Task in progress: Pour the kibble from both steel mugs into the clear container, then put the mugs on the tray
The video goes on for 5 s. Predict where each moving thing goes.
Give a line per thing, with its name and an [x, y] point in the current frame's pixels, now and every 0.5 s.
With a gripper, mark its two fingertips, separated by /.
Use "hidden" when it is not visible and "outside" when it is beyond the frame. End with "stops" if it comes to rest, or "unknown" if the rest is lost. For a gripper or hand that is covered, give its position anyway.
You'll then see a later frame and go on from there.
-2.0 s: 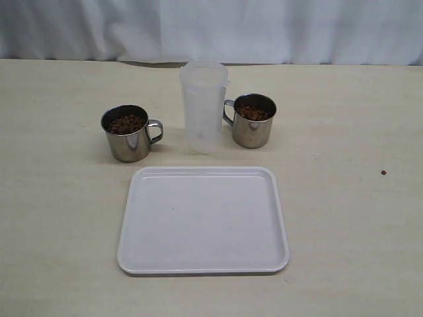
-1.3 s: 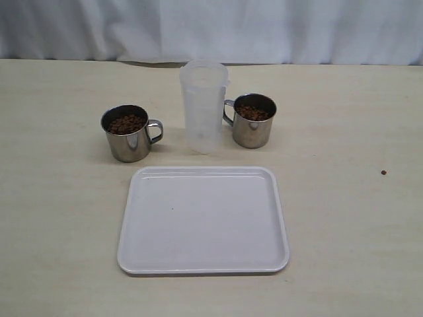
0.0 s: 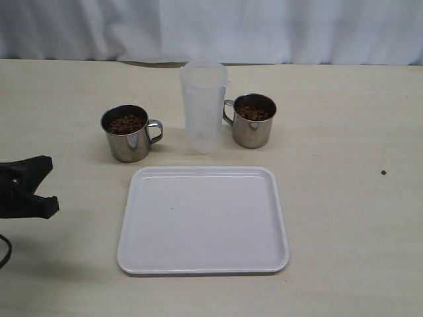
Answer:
robot's left gripper: [51, 160]/[51, 160] [98, 156]/[98, 156] [90, 151]/[105, 161] [92, 144]/[116, 160] [97, 134]/[120, 151] [99, 135]/[122, 151] [103, 127]/[128, 147] [108, 127]/[132, 146] [116, 121]/[139, 139] [122, 117]/[145, 136] [134, 115]/[155, 134]

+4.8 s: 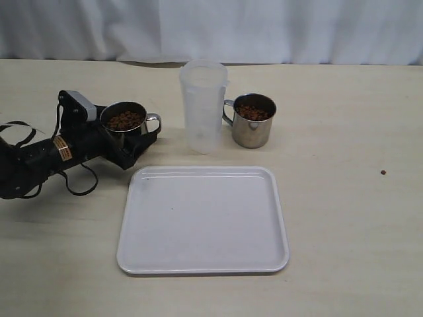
steel mug: [128, 129] [128, 129] [128, 129] [128, 129] [128, 129] [125, 125] [124, 111] [120, 85] [111, 48] [132, 22] [140, 17]
robot's left gripper: [133, 113]/[155, 132] [134, 117]/[155, 136] [131, 113]/[153, 131] [130, 116]/[153, 136] [131, 114]/[153, 132] [128, 111]/[148, 125] [127, 109]/[148, 124] [126, 72]/[147, 90] [113, 22]/[137, 45] outside/[156, 27] [140, 0]/[161, 30]

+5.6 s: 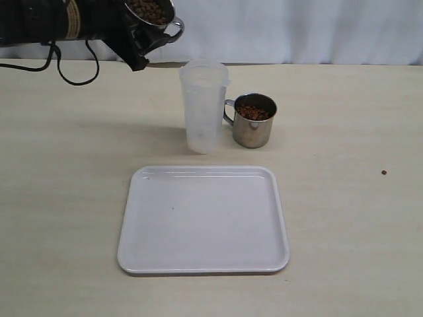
steel mug: [145, 18] [152, 21] [159, 24] [163, 24] [164, 24] [166, 24] [173, 24] [171, 23] stops
robot's left gripper: outside/[172, 32] [159, 4]/[174, 39] [167, 4]/[180, 41] [175, 6]/[184, 45] outside/[181, 39] outside/[180, 37] outside/[188, 37] outside/[186, 38] outside/[182, 37] stops

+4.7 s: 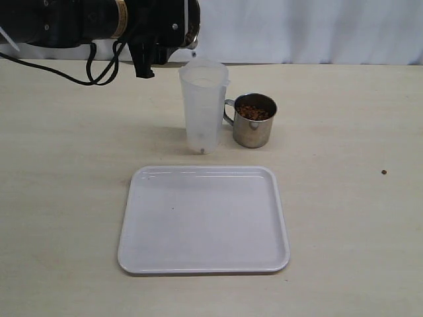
steel mug: [168, 22] [168, 22] [167, 22] [170, 22] [175, 23] stops
robot's left gripper: outside/[181, 37] outside/[181, 37] outside/[179, 37] outside/[181, 37] outside/[186, 39] outside/[185, 39] outside/[184, 39] outside/[183, 39] stops

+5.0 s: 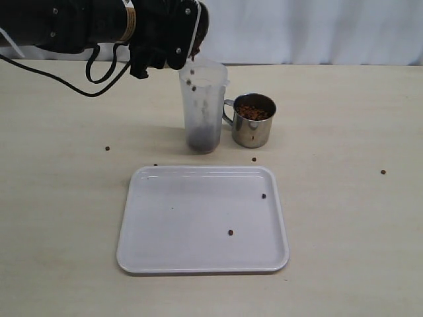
steel mug: [178, 25] [178, 26] [181, 26] [182, 31] [185, 23] [185, 23] [185, 23] [185, 23] [185, 22] [189, 22] [190, 22]
robot's left gripper: [194, 0]/[183, 40] [197, 2]/[185, 41] [199, 3]/[188, 42] [201, 10]/[188, 47] outside/[190, 37] [203, 0]/[189, 37] [204, 1]/[188, 37] [205, 1]/[187, 36] [205, 1]/[186, 34] [208, 2]/[188, 34] [210, 3]/[188, 34]

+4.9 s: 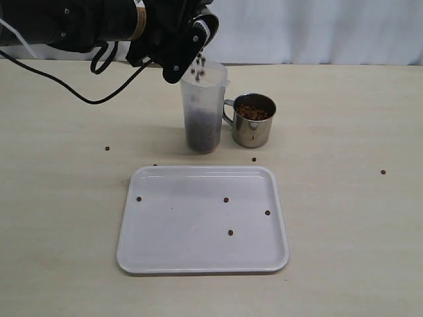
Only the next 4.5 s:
steel mug: [190, 22] [191, 20] [195, 17] [195, 16] [201, 14] [212, 14] [190, 11] [133, 3] [77, 58] [48, 115]
robot's left gripper: [210, 3]/[188, 34] [213, 4]/[189, 33] [216, 3]/[190, 29] [217, 5]/[189, 28] [224, 6]/[194, 24] [235, 6]/[202, 20] [239, 6]/[207, 22] outside [60, 52]/[93, 70] [49, 104]/[81, 119]

